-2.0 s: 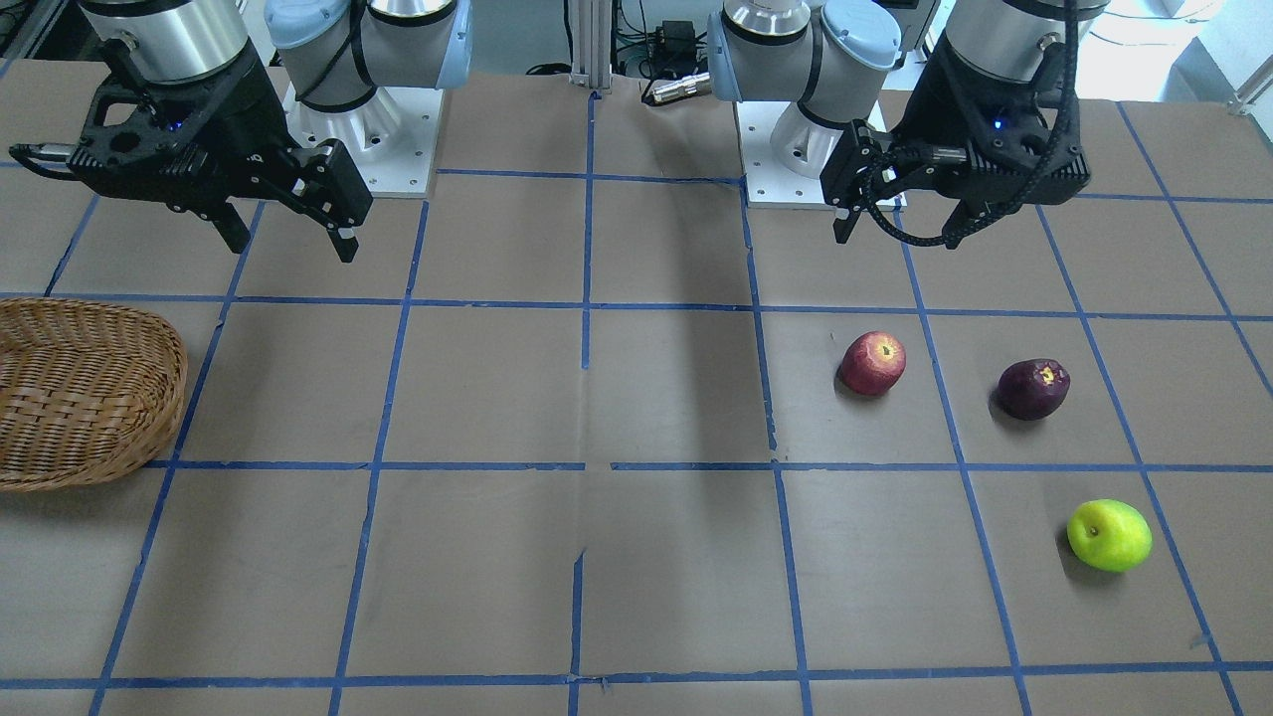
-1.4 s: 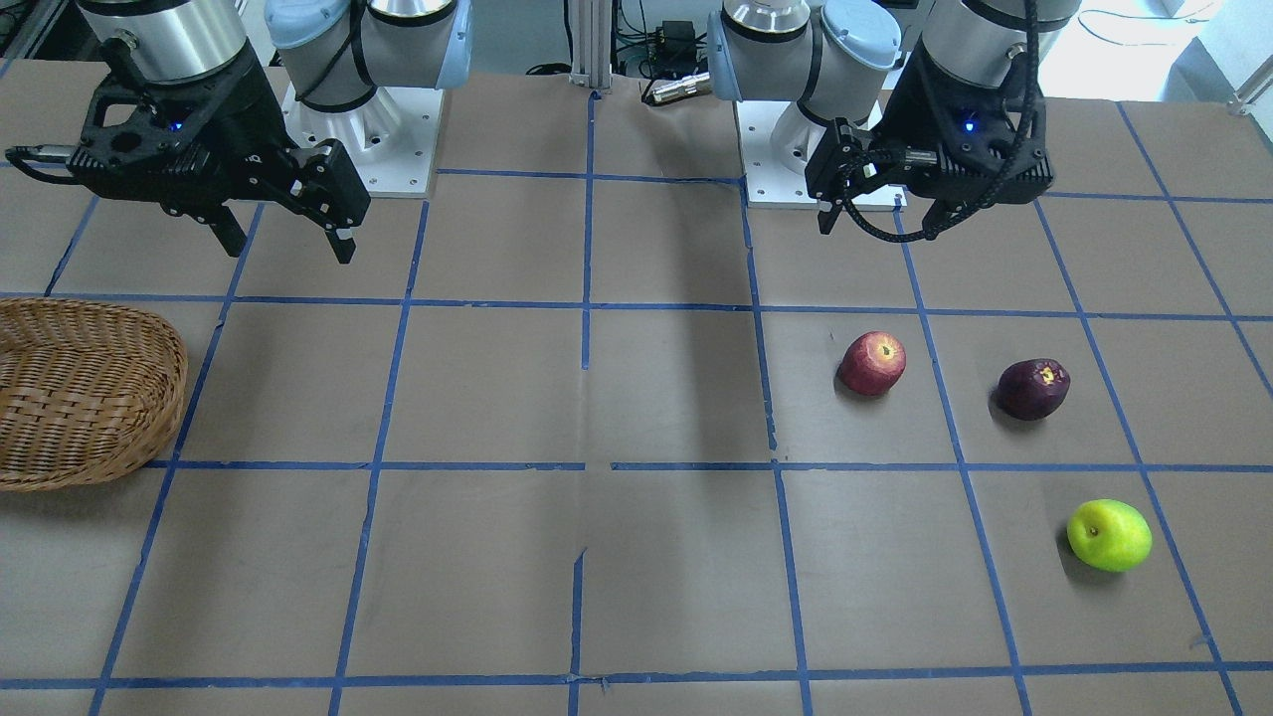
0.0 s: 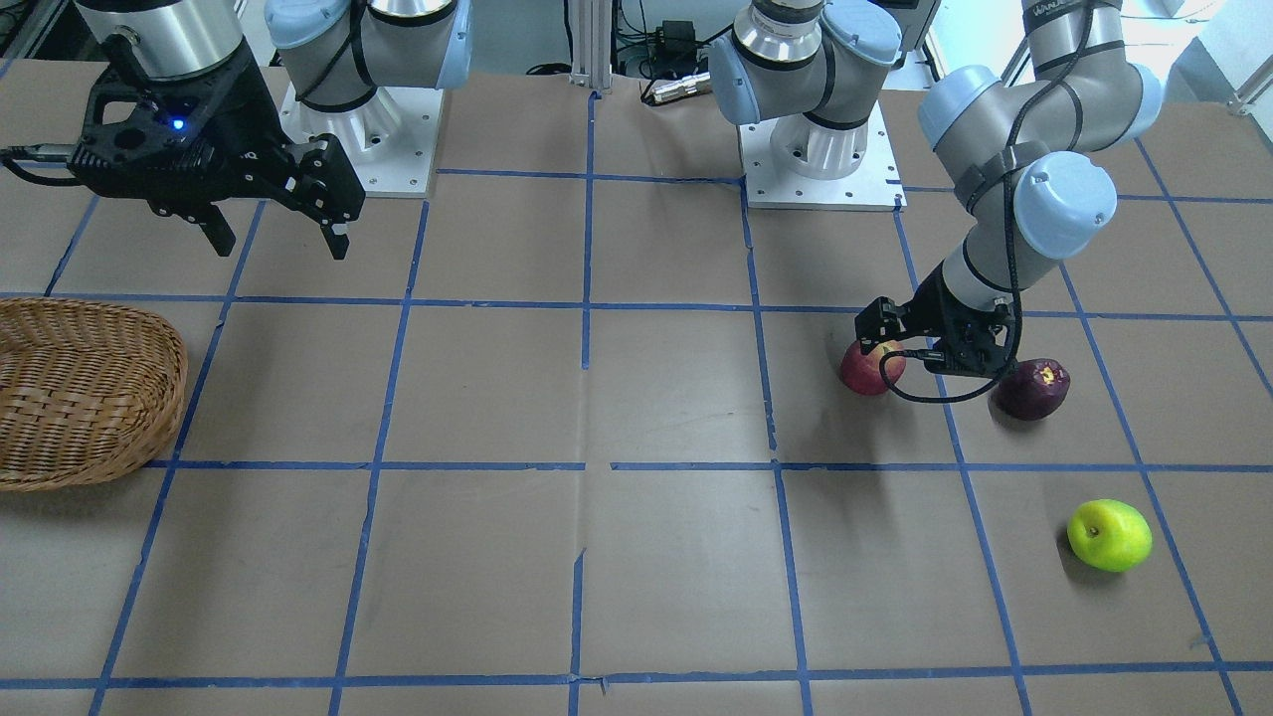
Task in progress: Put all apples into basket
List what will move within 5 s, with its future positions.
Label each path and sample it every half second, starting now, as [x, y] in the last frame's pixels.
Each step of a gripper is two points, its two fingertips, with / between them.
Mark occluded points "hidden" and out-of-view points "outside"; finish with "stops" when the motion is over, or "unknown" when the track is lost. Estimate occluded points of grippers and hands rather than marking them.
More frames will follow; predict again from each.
red apple: [871, 364] [871, 364] [871, 364] [869, 365] [858, 372] [846, 380] [727, 410] [603, 441] [587, 461] stops
robot's left gripper: [929, 354]/[863, 349] [920, 363]/[858, 359] [917, 364]/[855, 361] [919, 365]/[857, 361] [898, 362]/[840, 358] [875, 376]/[823, 371] [727, 402]/[669, 395] [634, 435]/[575, 429] [622, 454]/[555, 453] [725, 454]/[647, 454] [973, 402]/[890, 404]
robot's right gripper: [340, 254]/[236, 251] [341, 254]/[237, 251] [341, 253]/[237, 250] [341, 253]/[238, 251] [341, 253]/[238, 251] [341, 253]/[238, 251] [342, 254]/[238, 251] [341, 254]/[238, 251] [350, 256]/[250, 254] [390, 284]/[297, 285] [540, 371]/[456, 376]

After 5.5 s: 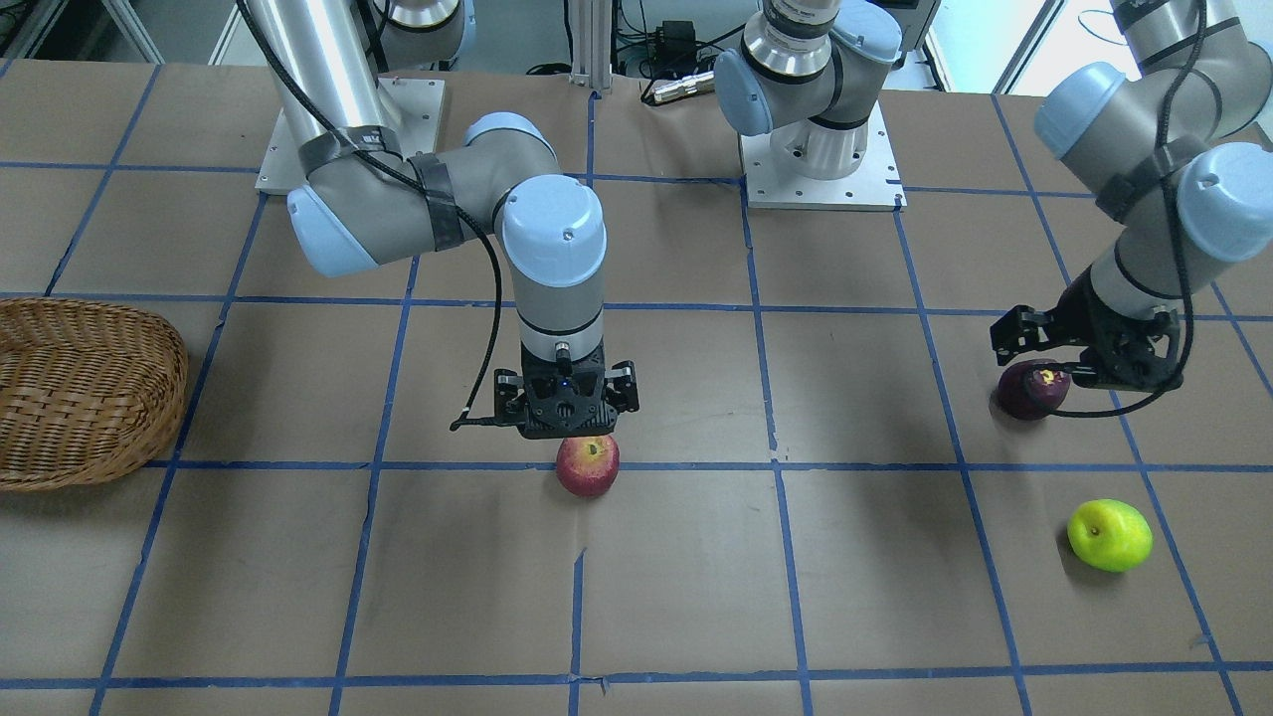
red apple: [587, 461] [587, 461] [587, 461] [523, 460] [267, 413] [116, 396] [65, 409] [15, 422] [0, 426] stops
dark purple apple: [1032, 388] [1032, 388] [1032, 388] [1021, 393] [986, 407] hidden hidden hidden hidden hidden [587, 471]
robot's left gripper: [1074, 365]/[998, 361] [1091, 366]/[1026, 361] [1062, 382]/[1001, 376] [1059, 397]/[1001, 393] [1048, 404]/[994, 398] [864, 441]/[804, 441] [694, 480]/[635, 481] [627, 476]/[568, 478] [649, 479]/[574, 478] [860, 459]/[780, 457] [1108, 471]/[1035, 455]
robot's right gripper: [604, 423]/[529, 428] [622, 447]/[549, 452] [619, 457]/[551, 463] [579, 468]/[515, 472] [315, 420]/[240, 420] [88, 371]/[12, 375] outside outside [9, 347]/outside [163, 344]/[77, 365] [383, 375]/[302, 383]

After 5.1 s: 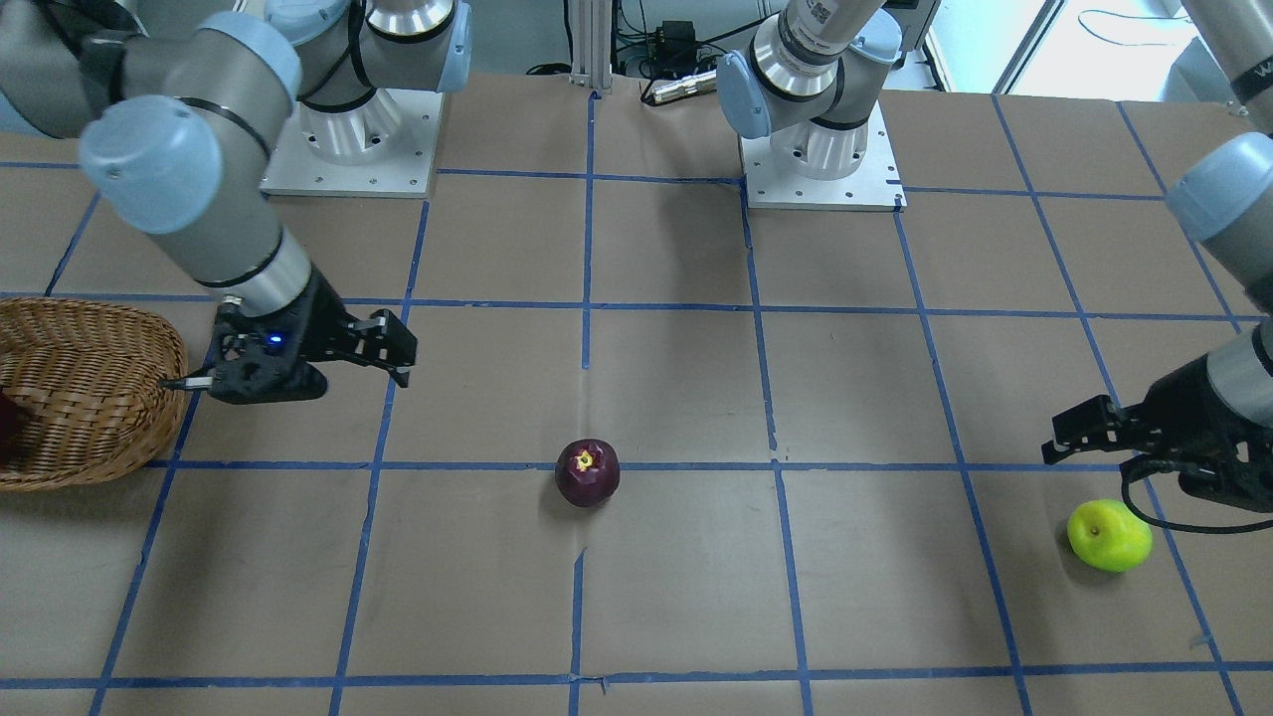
dark purple apple: [587, 471] [587, 471] [587, 471] [567, 471] [466, 467] [365, 463] [255, 453] [65, 395] [22, 403] [27, 405] [38, 406]
green apple: [1108, 535] [1108, 535] [1108, 535] [1093, 530] [1014, 505] [936, 480] [844, 457] [642, 454] [595, 466] [586, 467] [583, 467]
robot's left gripper: [1120, 475]/[1048, 458] [1177, 508]/[1110, 491] [1152, 527]/[1093, 510] [1130, 535]/[1076, 520] [1118, 535]/[1075, 522] [1042, 490]/[998, 482] [859, 444]/[808, 448] [670, 440]/[613, 451] [618, 450]/[562, 462] [620, 465]/[553, 476] [691, 466]/[612, 471]
robot's right gripper: [403, 380]/[323, 386] [557, 415]/[477, 410] [623, 454]/[547, 446] [629, 474]/[557, 467] [618, 490]/[552, 483] [547, 500]/[482, 490] [306, 470]/[231, 462] [122, 416]/[52, 408] [51, 413]/outside [56, 414]/outside [93, 375]/[8, 379]

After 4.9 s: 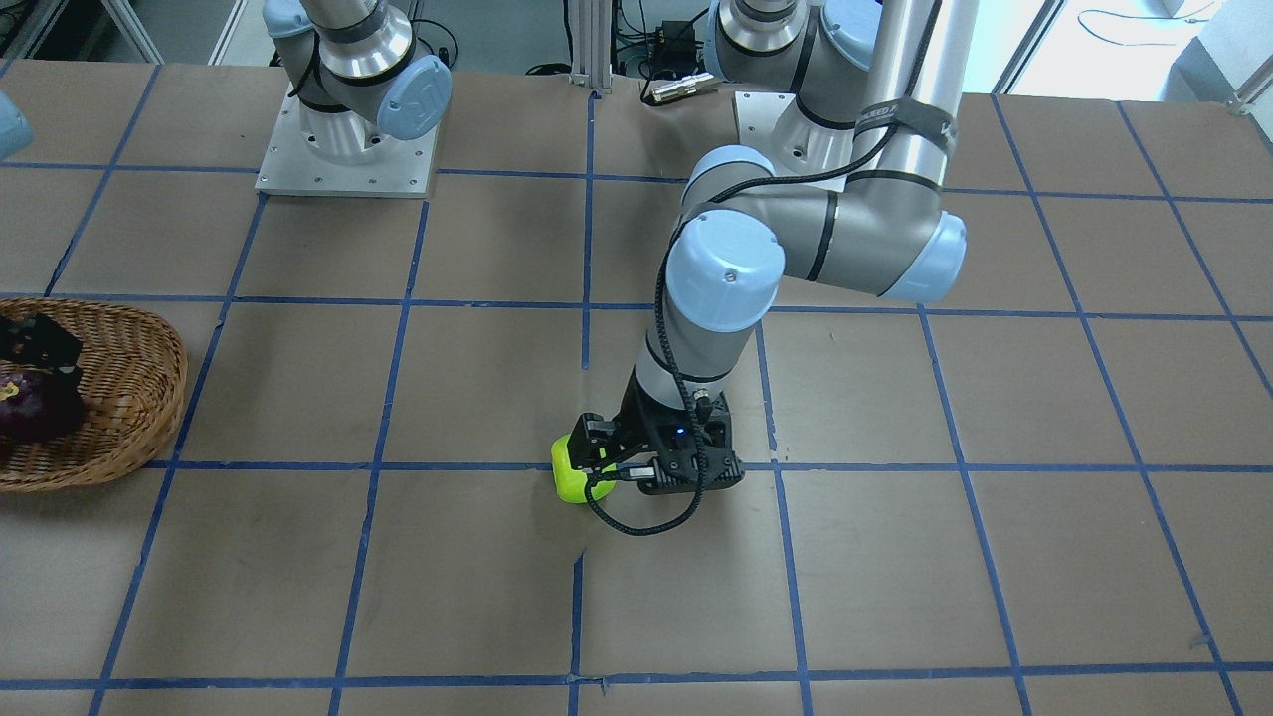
green apple: [583, 467] [583, 467] [583, 467] [583, 467] [580, 468] [547, 473] [513, 478] [289, 449] [153, 416] [72, 386] [82, 397]
robot's left gripper: [675, 470]/[596, 477] [786, 401]/[701, 398] [906, 270]/[812, 265] [937, 256]/[840, 250] [934, 266]/[835, 258] [932, 264]/[833, 256] stops
robot's right gripper: [78, 383]/outside [241, 378]/[153, 382] [492, 425]/[410, 422] [603, 450]/[526, 446] [613, 464]/[540, 461] [612, 467]/[544, 467] [567, 477]/[508, 476] [343, 454]/[277, 451] [138, 401]/[71, 396] [119, 390]/[54, 386] [117, 384]/[39, 381]

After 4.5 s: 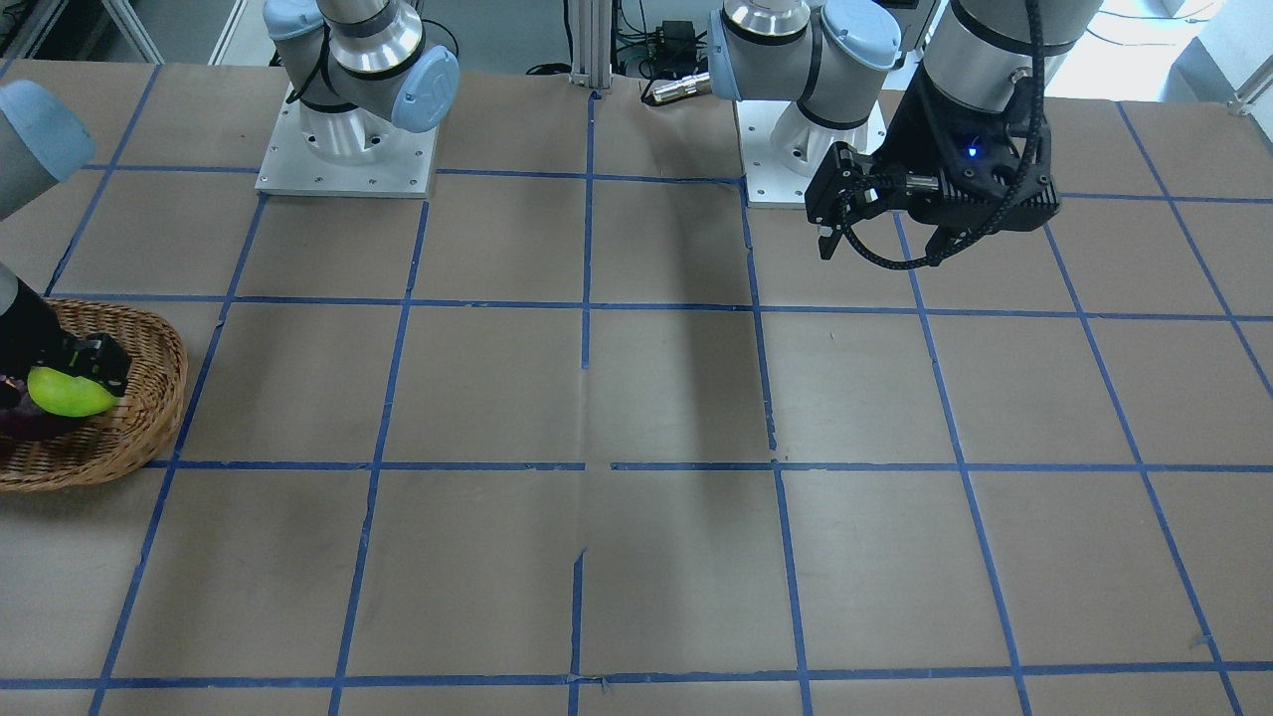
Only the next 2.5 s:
robot's right gripper: [119, 389]/[54, 386] [117, 384]/[40, 381] [111, 307]/[18, 307] [220, 236]/[121, 228] [357, 245]/[259, 233] [364, 246]/[263, 234]

